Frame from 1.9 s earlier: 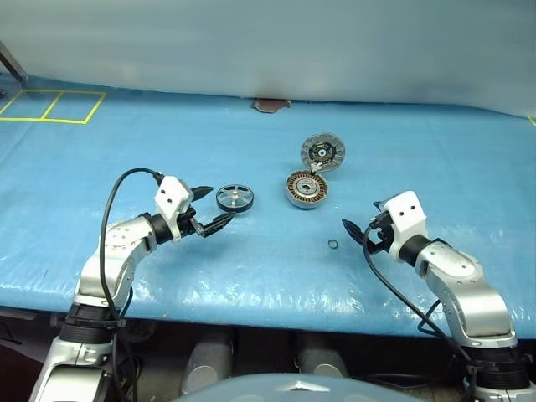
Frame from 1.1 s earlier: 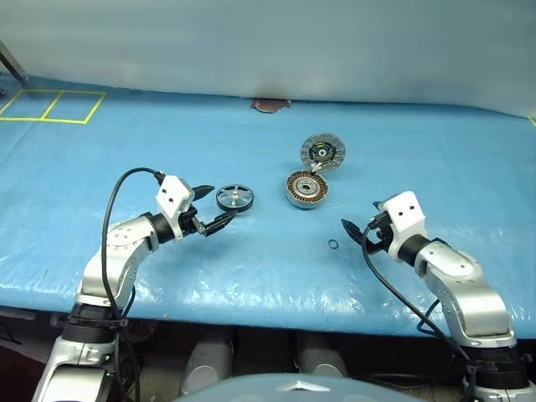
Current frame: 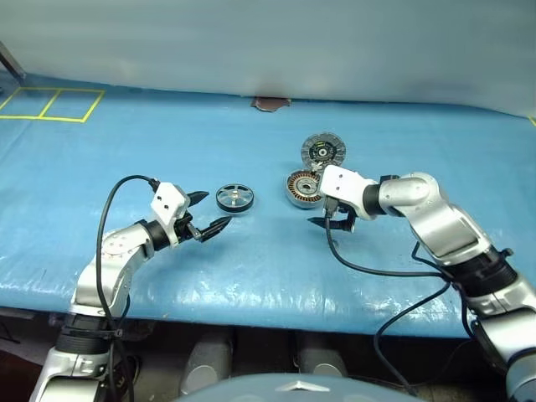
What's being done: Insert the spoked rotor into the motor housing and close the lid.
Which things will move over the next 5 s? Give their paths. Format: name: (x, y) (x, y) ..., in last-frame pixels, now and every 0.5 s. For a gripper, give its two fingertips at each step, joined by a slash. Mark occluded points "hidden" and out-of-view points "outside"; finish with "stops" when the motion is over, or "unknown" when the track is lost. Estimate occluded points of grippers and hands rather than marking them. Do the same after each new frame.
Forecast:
motor housing with hinged lid: (314, 172) (314, 172) (314, 172) (311, 173) (309, 181) (298, 192) (287, 204) (279, 210) (275, 212) (269, 218) (264, 214)
left gripper: (209, 193)/(232, 217) (203, 200)/(227, 223) (200, 202)/(225, 224) (199, 202)/(225, 224) (201, 201)/(226, 223) (202, 202)/(227, 224) (203, 202)/(227, 226) (203, 205)/(226, 228) (201, 207)/(225, 229) stops
right gripper: (307, 219)/(321, 193) (305, 219)/(312, 186) (300, 218)/(306, 183) (300, 209)/(304, 183) (297, 215)/(300, 192) (287, 228)/(290, 204) (277, 241)/(280, 217) (268, 247)/(271, 223) (264, 249)/(267, 224) (258, 255)/(262, 231) (250, 267)/(258, 225)

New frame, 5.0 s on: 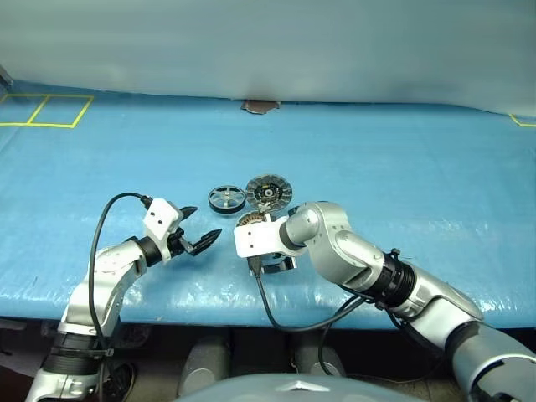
small metal ring: hidden hidden (332, 244) (332, 244) (332, 244) (332, 244) (332, 244) (331, 239) (330, 235) (313, 222) (275, 228)
left gripper: (198, 208)/(222, 229) (202, 205)/(225, 227) (208, 202)/(229, 224) (214, 198)/(234, 223) (214, 200)/(234, 225) (214, 201)/(234, 226) (221, 205)/(239, 234) (221, 213)/(237, 242) (222, 220)/(236, 250) (222, 225)/(235, 256) (221, 225)/(234, 257)
right gripper: (250, 267)/(258, 225) (254, 261)/(260, 223) (287, 243)/(296, 209) (332, 197)/(366, 177) (327, 233)/(358, 223) (320, 241)/(348, 229) (323, 245)/(351, 234) (324, 241)/(344, 232) (325, 236)/(338, 229) (308, 224)/(317, 218) (272, 231)/(280, 224)

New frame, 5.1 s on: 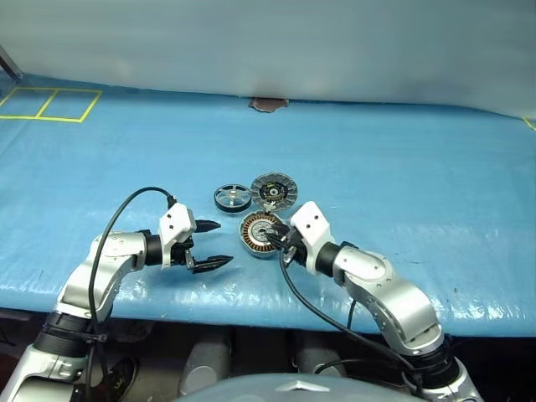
right gripper: (265, 233)/(272, 225) (261, 232)/(268, 225) (257, 231)/(263, 224) (255, 230)/(261, 224) (257, 231)/(263, 224) (254, 233)/(265, 221) (252, 232)/(265, 219) (256, 228)/(260, 225) stops

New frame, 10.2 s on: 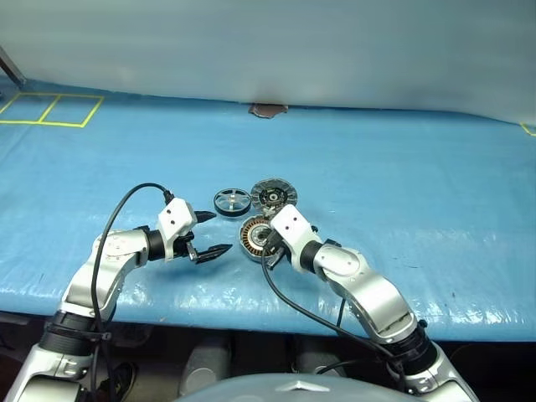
left gripper: (217, 215)/(233, 245) (217, 215)/(233, 245) (217, 213)/(233, 244) (217, 213)/(234, 243) (217, 213)/(233, 243) (216, 214)/(233, 244) (216, 215)/(232, 245) (216, 215)/(232, 244) (216, 215)/(232, 244) (214, 215)/(231, 243) (204, 199)/(224, 221)
right gripper: (257, 236)/(261, 232) (257, 236)/(261, 232) (258, 236)/(262, 233) (260, 236)/(264, 233) (260, 237)/(263, 233) (259, 238)/(263, 234) (259, 239)/(262, 234) (260, 232)/(263, 228) (261, 224)/(265, 219) (271, 216)/(276, 213) (299, 228)/(303, 224)

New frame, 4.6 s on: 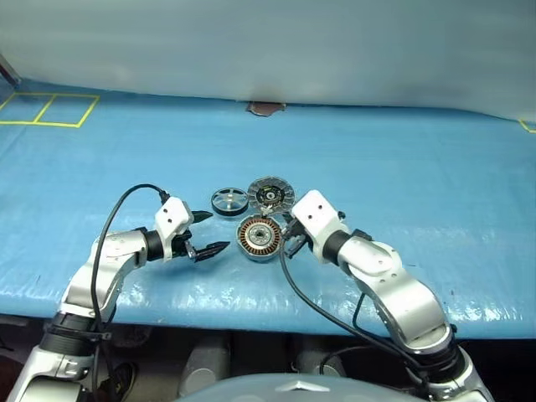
left gripper: (214, 214)/(230, 242) (201, 195)/(223, 216) (207, 179)/(227, 199) (214, 185)/(228, 211) (219, 182)/(228, 205) (220, 181)/(228, 201) (222, 178)/(231, 195) (217, 179)/(226, 198) (222, 186)/(228, 205) (225, 192)/(231, 207) (226, 197)/(229, 208)
right gripper: (281, 216)/(286, 213) (303, 231)/(307, 227) (282, 234)/(286, 231) (272, 234)/(276, 230) (264, 233)/(276, 222) (258, 231)/(275, 217) (257, 229)/(274, 215) (263, 233)/(277, 217) stops

